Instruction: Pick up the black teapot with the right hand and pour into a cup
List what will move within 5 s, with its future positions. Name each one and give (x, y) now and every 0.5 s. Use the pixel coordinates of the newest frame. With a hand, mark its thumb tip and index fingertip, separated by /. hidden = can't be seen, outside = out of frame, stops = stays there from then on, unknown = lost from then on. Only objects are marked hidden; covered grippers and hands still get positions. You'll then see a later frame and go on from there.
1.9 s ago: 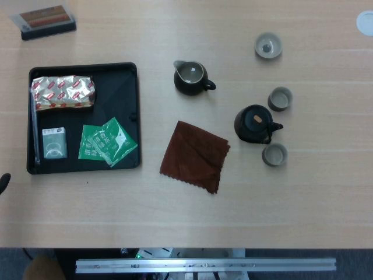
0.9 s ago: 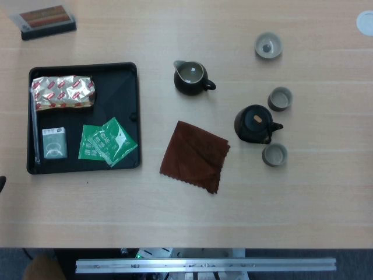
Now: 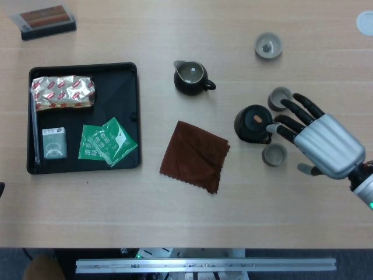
black teapot: (255, 124) (255, 124) (255, 124) (257, 124) (260, 124) (265, 126) stops
right robot hand: (299, 167)/(268, 128) (266, 169)/(234, 136) (260, 170)/(228, 139) (265, 173)/(233, 142) (275, 178)/(243, 147) (289, 182)/(257, 151) (303, 182)/(265, 149) (322, 162)/(294, 124) (319, 143)/(294, 106) (312, 142)/(286, 110) (296, 152)/(270, 120)

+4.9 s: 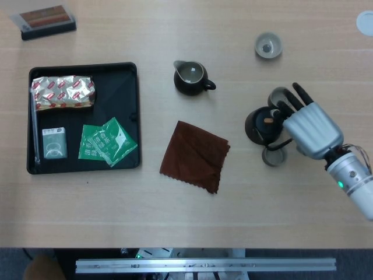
black teapot: (266, 126) (266, 126) (268, 125) (272, 124) (277, 122) (279, 121) (279, 121) (279, 121) (278, 122) (271, 123) (260, 126)
small gray teacup: (280, 99) (280, 99) (280, 97) (278, 93) (276, 88) stops
right robot hand: (298, 147)/(272, 114) (286, 171)/(261, 143) (291, 178)/(264, 151) (304, 176)/(276, 148) (319, 164)/(295, 135) (329, 148)/(309, 119) (329, 139)/(310, 104) (334, 141)/(315, 102) (340, 145)/(323, 108) (323, 144)/(305, 109) (300, 136)/(280, 100)

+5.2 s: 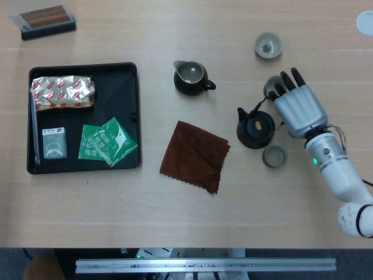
black teapot: (256, 127) (255, 126) (253, 125) (247, 123) (242, 122) (242, 122) (243, 124) (244, 130) stops
right robot hand: (290, 132)/(270, 95) (279, 124)/(260, 86) (283, 115)/(265, 77) (270, 107)/(252, 67) (262, 107)/(244, 67) (255, 121)/(241, 81) (242, 123)/(233, 90) (244, 131)/(233, 103) (243, 141)/(235, 117) (243, 144)/(238, 126) (246, 143)/(243, 128)

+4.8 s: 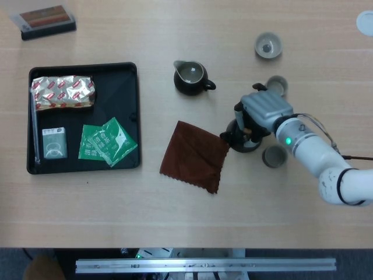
black teapot: (244, 132) (244, 132) (244, 132) (244, 132) (244, 132) (244, 132) (243, 131) (241, 128) (241, 127) (237, 123) (247, 123)
right robot hand: (245, 145)/(242, 128) (247, 142)/(245, 127) (244, 145)/(242, 131) (244, 138)/(245, 132) (244, 131)/(246, 122) (237, 126)/(237, 118) (233, 123)/(234, 115) (228, 129)/(238, 114) (226, 134)/(238, 115) (225, 133)/(238, 117) (232, 129)/(247, 111)

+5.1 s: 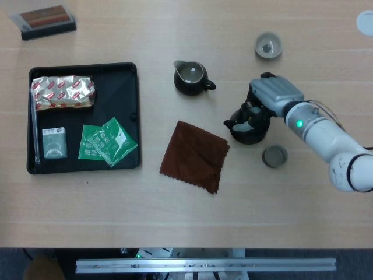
black teapot: (249, 123) (253, 121) (254, 120) (252, 120) (260, 119) (280, 111) (301, 93) (313, 82) (320, 78) (319, 75) (318, 71)
right robot hand: (234, 128)/(249, 110) (230, 120)/(249, 108) (232, 108)/(249, 107) (239, 100)/(250, 105) (245, 101)/(255, 105) (259, 97)/(270, 99) (280, 77)/(290, 81) (292, 64)/(301, 68) (297, 59)/(306, 65) (294, 58)/(303, 63) (290, 58)/(298, 63)

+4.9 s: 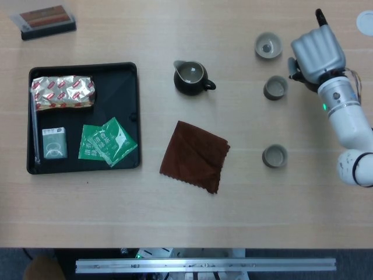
black teapot: (318, 72) (317, 68) (321, 67) (320, 68) (316, 74) (310, 79) (279, 95) (261, 106) (248, 114) (243, 116) (243, 116)
right robot hand: (291, 58)/(300, 63) (285, 59)/(294, 63) (286, 59)/(295, 63) (287, 60)/(297, 65) (289, 62)/(298, 66) (289, 62)/(298, 67) (266, 76)/(278, 79) (246, 90)/(258, 92) (232, 102)/(243, 102) (229, 108)/(236, 102) (227, 109)/(227, 92)

